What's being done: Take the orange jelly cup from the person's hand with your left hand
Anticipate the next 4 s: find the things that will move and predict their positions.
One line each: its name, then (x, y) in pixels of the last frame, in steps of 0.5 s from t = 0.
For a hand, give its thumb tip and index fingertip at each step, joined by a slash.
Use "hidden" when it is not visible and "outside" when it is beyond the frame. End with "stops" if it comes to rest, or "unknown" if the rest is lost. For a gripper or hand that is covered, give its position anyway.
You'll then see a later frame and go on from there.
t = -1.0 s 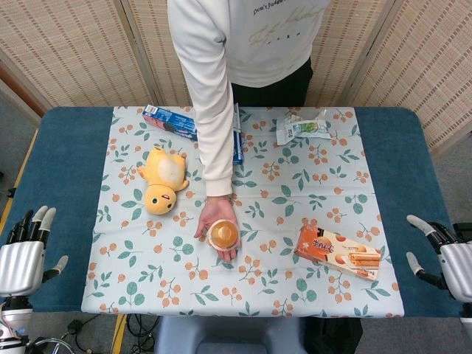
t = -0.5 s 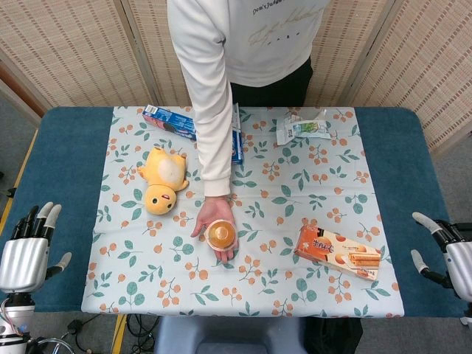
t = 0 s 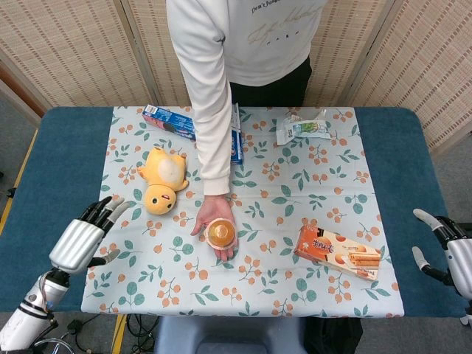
orange jelly cup: (221, 233) (221, 233) (221, 234) (224, 235) (219, 231) (182, 234) (164, 245) (160, 251) (160, 251)
left robot hand: (118, 251)/(129, 204) (170, 251)/(195, 213) (201, 249)/(229, 219) (212, 246)/(237, 223) (208, 242)/(231, 221) (173, 246)/(192, 220) (156, 259)/(176, 237) (145, 259)/(165, 230) (103, 250)/(110, 208)

